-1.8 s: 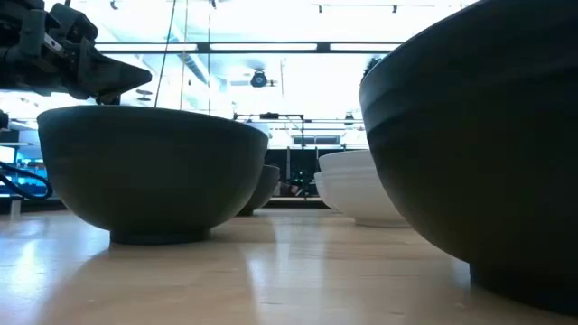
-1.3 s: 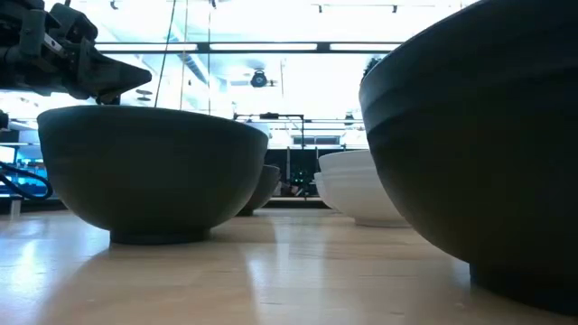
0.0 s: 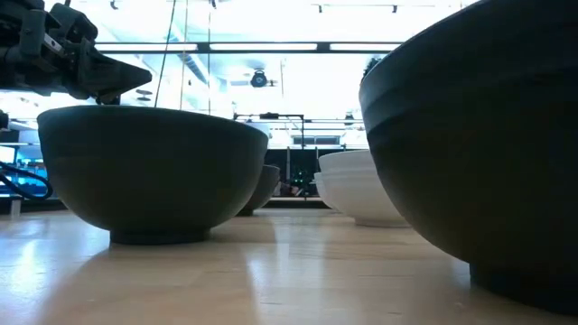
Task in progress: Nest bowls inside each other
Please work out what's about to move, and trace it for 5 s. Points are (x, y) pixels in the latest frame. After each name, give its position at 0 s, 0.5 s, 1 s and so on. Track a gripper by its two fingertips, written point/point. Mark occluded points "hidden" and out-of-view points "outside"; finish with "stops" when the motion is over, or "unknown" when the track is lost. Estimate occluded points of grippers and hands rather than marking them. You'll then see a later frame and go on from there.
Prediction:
robot's left gripper: (151, 78)/(149, 77) (151, 79)/(149, 77) (151, 78)/(149, 77) (151, 70)/(150, 68) (152, 71)/(151, 68) (152, 71)/(151, 68) (152, 70)/(152, 69) (155, 49)/(155, 47) (149, 28)/(148, 23) (157, 32)/(157, 20) (162, 60)/(167, 50)
robot's right gripper: (450, 93)/(449, 94) (450, 93)/(449, 94) (450, 93)/(449, 94) (450, 93)/(449, 94) (450, 93)/(449, 94) (447, 72)/(447, 74) outside outside (454, 18)/(453, 21) (441, 28)/(439, 41) (397, 32)/(403, 40)

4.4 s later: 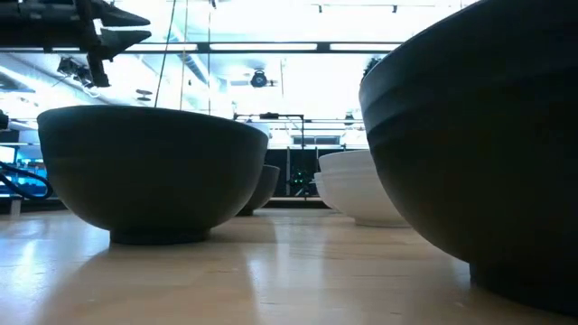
white bowl: (350, 191) (350, 191) (350, 191) (350, 191) (350, 191) (350, 191) (349, 191) (346, 191) (342, 190) (348, 160) (379, 80)
robot's left gripper: (154, 34)/(153, 23) (163, 58)/(167, 46) (150, 75)/(156, 67) (139, 105)/(145, 100) (141, 127)/(147, 124) (141, 135)/(147, 133) stops
robot's right gripper: (447, 30)/(445, 42) (403, 31)/(408, 41) (396, 58)/(404, 61) (385, 114)/(393, 117) (379, 138)/(387, 140) (385, 171)/(393, 172) (376, 184)/(385, 185) (372, 193)/(380, 194) (374, 193)/(375, 193) (374, 161)/(374, 161) (404, 91)/(405, 91)

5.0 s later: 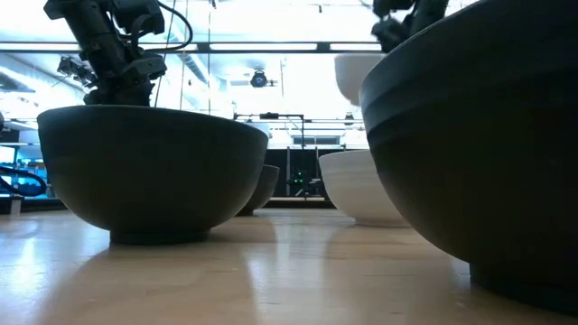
white bowl: (379, 80) (382, 81) (380, 97) (373, 133) (378, 157) (381, 156) (384, 178) (384, 178) (384, 178) (385, 169) (385, 160)
robot's left gripper: (146, 134)/(151, 132) (146, 134)/(152, 132) (146, 134)/(152, 131) (146, 134)/(151, 131) (146, 134)/(151, 132) (146, 134)/(151, 132) (146, 134)/(151, 132) (146, 134)/(152, 131) (154, 148)/(160, 145) (163, 160)/(169, 158) (165, 160)/(171, 157)
robot's right gripper: (404, 91)/(405, 91) (413, 72)/(413, 72) (405, 117)/(406, 117) (394, 141)/(394, 141) (409, 165)/(409, 165) (408, 167)/(411, 169) (410, 141)/(418, 147) (408, 96)/(418, 105) (406, 103)/(410, 108) (411, 112)/(411, 113) (437, 151)/(437, 151)

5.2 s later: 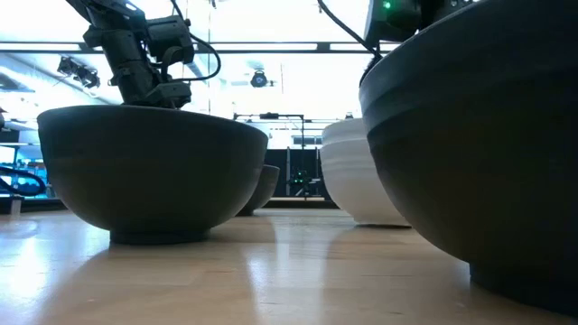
white bowl: (386, 156) (379, 163) (379, 163) (379, 163) (379, 163) (379, 163) (379, 163) (379, 163) (379, 163) (331, 171) (318, 174)
white bowl: (384, 181) (380, 186) (380, 186) (380, 186) (380, 186) (380, 186) (380, 186) (380, 186) (380, 186) (331, 187) (317, 187)
dark gray bowl: (237, 189) (237, 189) (237, 189) (237, 189) (237, 189) (238, 188) (249, 159) (255, 121) (249, 104) (251, 103) (266, 89)
robot's left gripper: (165, 160)/(171, 157) (194, 147)/(199, 143) (193, 156)/(199, 153) (204, 180)/(209, 178) (208, 190)/(214, 188) (215, 189)/(216, 188) (231, 168)/(231, 168) (247, 127)/(247, 127) (239, 122)/(239, 122) (240, 122)/(240, 122) (254, 109)/(254, 109)
robot's right gripper: (437, 153)/(437, 153) (410, 136)/(412, 137) (406, 137)/(410, 139) (413, 132)/(417, 135) (413, 132)/(417, 135) (434, 93)/(437, 97) (479, 83)/(480, 84) (520, 167)/(520, 167) (455, 174)/(455, 174) (391, 177)/(391, 177) (377, 177)/(377, 177)

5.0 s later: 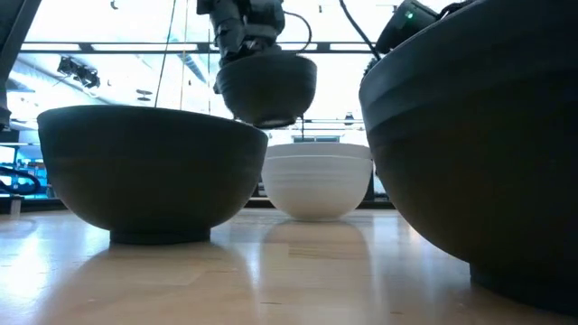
white bowl: (318, 174) (318, 174) (318, 174) (318, 173) (320, 174) (319, 173) (328, 174) stops
white bowl: (317, 187) (317, 187) (317, 187) (317, 187) (320, 188) (319, 187) (329, 187) stops
dark gray bowl: (266, 89) (293, 91) (311, 104) (312, 134) (319, 152) (319, 151) (328, 164) stops
robot's left gripper: (254, 109)/(254, 109) (289, 97)/(289, 97) (290, 127)/(290, 127) (290, 152)/(290, 152) (297, 165)/(298, 165) (295, 165)/(302, 161) (304, 136)/(311, 129) (286, 121)/(294, 114) (274, 77)/(279, 68) (259, 15)/(264, 1) outside
robot's right gripper: (377, 177)/(377, 177) (420, 153)/(420, 153) (472, 126)/(472, 126) (477, 124)/(477, 124) (476, 125)/(476, 125) (476, 125)/(476, 126) (476, 125)/(476, 126) (476, 125)/(476, 126) (480, 123)/(481, 124) (491, 117)/(492, 119) (500, 114)/(500, 116)

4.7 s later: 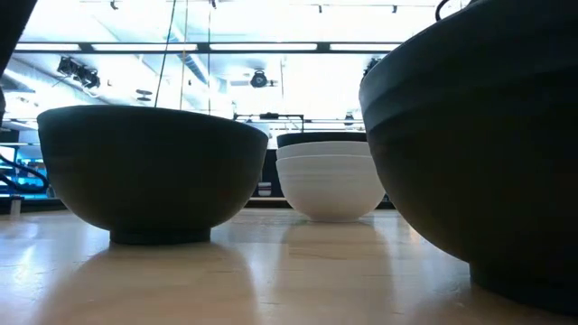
robot's left gripper: outside outside outside outside outside outside outside outside outside (62, 65)/(77, 66) (157, 104)/(167, 103)
robot's right gripper: (497, 115)/(498, 117) (500, 114)/(500, 116) (474, 90)/(475, 93) (473, 90)/(474, 92) (574, 79)/(573, 82) outside outside outside outside outside outside

